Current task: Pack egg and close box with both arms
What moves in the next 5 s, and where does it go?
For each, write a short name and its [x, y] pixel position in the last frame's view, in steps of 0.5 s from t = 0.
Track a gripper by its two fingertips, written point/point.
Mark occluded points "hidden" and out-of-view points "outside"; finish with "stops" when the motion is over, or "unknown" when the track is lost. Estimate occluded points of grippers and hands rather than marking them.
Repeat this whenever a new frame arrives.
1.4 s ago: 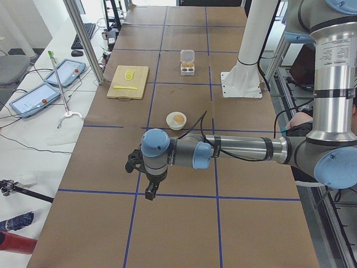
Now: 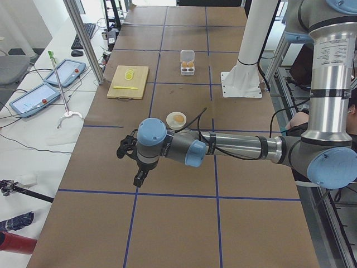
robot's left gripper: [140, 183]/[150, 165] [122, 163]/[136, 148] [126, 150]/[142, 138] [145, 135]/[155, 122] [161, 126]/[167, 112] [169, 123]/[173, 111] [172, 123]/[174, 112] [175, 122]/[178, 112] [175, 122]/[178, 112] stops

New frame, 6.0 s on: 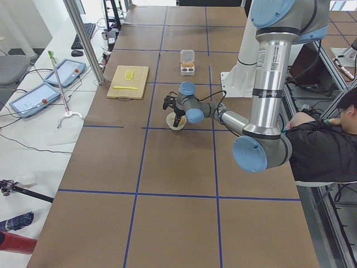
brown egg: [180, 121] [180, 121] [180, 121] [180, 121] [177, 116] [172, 110] [169, 101] [173, 85] [176, 69] [180, 64] [184, 67]
robot's left gripper: [175, 127]/[178, 117] [175, 126]/[178, 118] [176, 126]/[179, 118] [177, 126]/[179, 119] [177, 125]/[179, 119] [174, 118]/[176, 113] [165, 101]/[169, 96] [162, 76]/[167, 71] [172, 65]/[177, 61] [178, 64]/[183, 61] [183, 65]/[188, 62]

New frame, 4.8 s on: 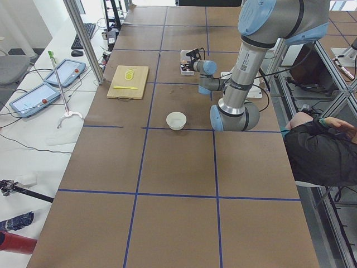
brown egg: [184, 67] [184, 66] [185, 66] [187, 66] [188, 67] [189, 67] stops
robot's left gripper: [182, 65]/[187, 63] [183, 64]/[188, 62] [184, 63]/[189, 61] [186, 64]/[191, 62] [188, 64]/[193, 62] [189, 64]/[195, 62] [189, 64]/[196, 61] [186, 59]/[194, 56] [183, 60]/[193, 53] [176, 70]/[183, 60] [159, 79]/[166, 69]

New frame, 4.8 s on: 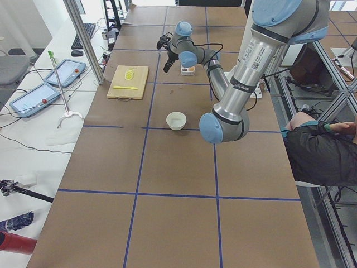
robot's left gripper: [166, 72]/[173, 63] [155, 98]/[159, 88] [140, 132]/[145, 120] [143, 172]/[147, 154] [150, 188]/[154, 168] [151, 191]/[158, 172] [151, 191]/[159, 172] [151, 191]/[158, 172] [152, 193]/[159, 173] [155, 195]/[163, 176] [156, 195]/[163, 176]
robot's right gripper: [177, 5]/[175, 1] [177, 5]/[175, 0] [176, 5]/[175, 0] [176, 6]/[174, 2] [179, 17]/[178, 14] [186, 32]/[185, 29] [189, 48]/[188, 45] [188, 60]/[187, 56] [185, 55]/[185, 52] [176, 43]/[176, 38] [172, 23]/[171, 18]

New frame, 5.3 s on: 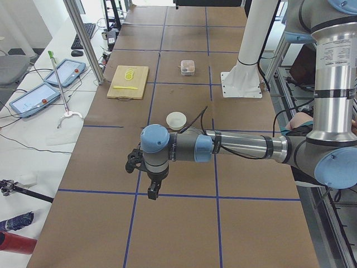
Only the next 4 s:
robot's right gripper: [178, 10]/[175, 5] [190, 5]/[188, 0] stops

